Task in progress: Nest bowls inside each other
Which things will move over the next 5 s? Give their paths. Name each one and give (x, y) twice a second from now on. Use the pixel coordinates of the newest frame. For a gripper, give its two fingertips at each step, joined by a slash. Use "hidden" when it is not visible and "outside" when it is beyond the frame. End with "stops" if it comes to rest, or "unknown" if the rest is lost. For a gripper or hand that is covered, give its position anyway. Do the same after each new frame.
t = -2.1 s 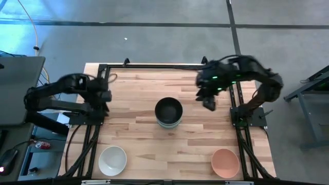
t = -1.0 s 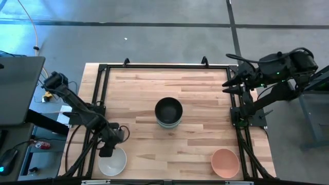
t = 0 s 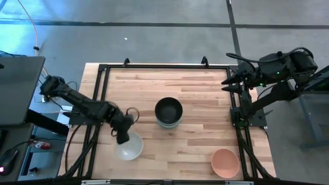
white bowl: (129, 146) (134, 123) (147, 103) (161, 102) (167, 105) (168, 108) (169, 110) stops
robot's left gripper: (127, 134)/(127, 134) (130, 111)/(130, 111) (141, 90)/(141, 90) (158, 90)/(158, 90) (163, 93)/(163, 93) (165, 97)/(165, 97) (165, 98)/(165, 98) (166, 97)/(167, 100) (167, 87)/(167, 93) (151, 69)/(150, 77) (126, 62)/(125, 71)
robot's right gripper: (222, 89)/(222, 85) (222, 89)/(222, 84) (222, 89)/(222, 84) (223, 90)/(222, 85) (223, 90)/(222, 85) (223, 90)/(222, 85) (223, 90)/(222, 85) (223, 90)/(222, 85) (222, 92)/(221, 87) (226, 114)/(228, 111) (230, 132)/(231, 129)

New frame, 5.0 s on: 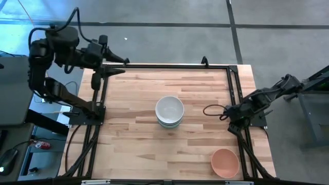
pink bowl: (225, 163) (225, 163) (225, 163) (225, 163) (225, 164) (221, 164) (213, 154) (204, 136) (194, 120) (185, 110) (172, 101)
robot's left gripper: (126, 62)/(125, 71) (124, 67)/(123, 75) (124, 66)/(123, 74) (124, 67)/(124, 74) (124, 68)/(123, 76) (124, 67)/(123, 75) (116, 60)/(116, 69) (108, 56)/(109, 65) (102, 57)/(103, 66) (100, 58)/(101, 67) (98, 60)/(99, 69)
robot's right gripper: (230, 132)/(231, 129) (237, 139)/(238, 137) (232, 148)/(233, 145) (231, 153)/(232, 150) (230, 154)/(231, 152) (231, 155)/(231, 155) (222, 154)/(222, 154) (212, 134)/(212, 134) (208, 117)/(208, 117) (199, 106)/(199, 106) (185, 96)/(185, 96)

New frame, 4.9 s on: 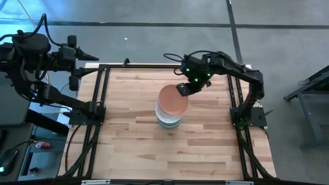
pink bowl: (173, 100) (170, 103) (169, 104) (169, 105) (169, 106) (170, 107) (171, 108) (172, 108) (173, 107) (180, 107) (182, 103)
robot's left gripper: (99, 60)/(100, 69) (95, 63)/(95, 72) (93, 65)/(94, 73) (91, 65)/(92, 73) (91, 65)/(92, 73) (91, 65)/(92, 73) (91, 64)/(92, 72) (94, 61)/(95, 69) (104, 61)/(105, 69) (107, 61)/(109, 68) (112, 61)/(113, 69)
robot's right gripper: (186, 96)/(186, 96) (182, 97)/(182, 97) (181, 99)/(181, 99) (181, 99)/(181, 99) (181, 101)/(181, 101) (181, 101)/(181, 101) (181, 102)/(181, 102) (182, 100)/(182, 100) (181, 98)/(181, 98) (187, 97)/(187, 97) (191, 92)/(191, 92)

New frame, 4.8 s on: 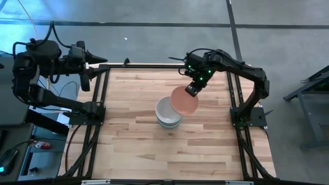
pink bowl: (184, 101) (180, 106) (174, 104) (173, 107) (173, 109) stops
robot's left gripper: (109, 61)/(110, 68) (115, 62)/(116, 69) (115, 63)/(116, 71) (111, 65)/(112, 73) (106, 65)/(107, 72) (106, 64)/(107, 72) (106, 64)/(107, 72) (106, 64)/(107, 72) (121, 77)/(121, 84) (130, 74)/(129, 82) (120, 69)/(119, 77)
robot's right gripper: (192, 92)/(192, 92) (188, 96)/(188, 96) (183, 95)/(183, 95) (178, 100)/(178, 100) (180, 100)/(180, 100) (181, 101)/(181, 101) (181, 102)/(181, 102) (180, 103)/(182, 101) (172, 93)/(173, 89) (181, 83)/(180, 77) (203, 79)/(201, 73)

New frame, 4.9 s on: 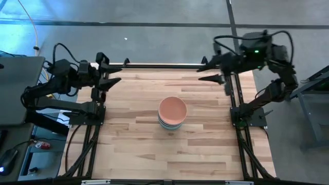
robot's left gripper: (122, 69)/(122, 78) (110, 67)/(109, 75) (98, 69)/(99, 77) (91, 69)/(93, 75) (97, 70)/(99, 75) (104, 74)/(106, 79) (107, 76)/(108, 82) (112, 78)/(113, 84) (118, 85)/(118, 91) (123, 102)/(121, 108) (124, 102)/(121, 108)
robot's right gripper: (198, 79)/(196, 72) (224, 79)/(223, 72) (259, 74)/(258, 67) (264, 73)/(263, 66) (263, 67)/(262, 61) stops

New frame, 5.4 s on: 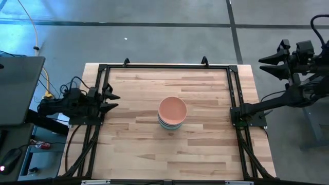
robot's left gripper: (120, 98)/(118, 104) (124, 101)/(122, 107) (125, 103)/(123, 109) (125, 101)/(123, 106) (126, 104)/(125, 110) (129, 104)/(128, 110) (128, 106)/(126, 112) (129, 100)/(128, 106) (130, 104)/(130, 110) stops
robot's right gripper: (258, 68)/(257, 62) (255, 67)/(254, 61) (255, 67)/(254, 61) (256, 66)/(255, 60) (256, 67)/(255, 61) (256, 67)/(255, 61) (256, 68)/(255, 62) (255, 68)/(255, 62) (255, 69)/(254, 63) (255, 71)/(254, 65) (234, 88)/(232, 81)

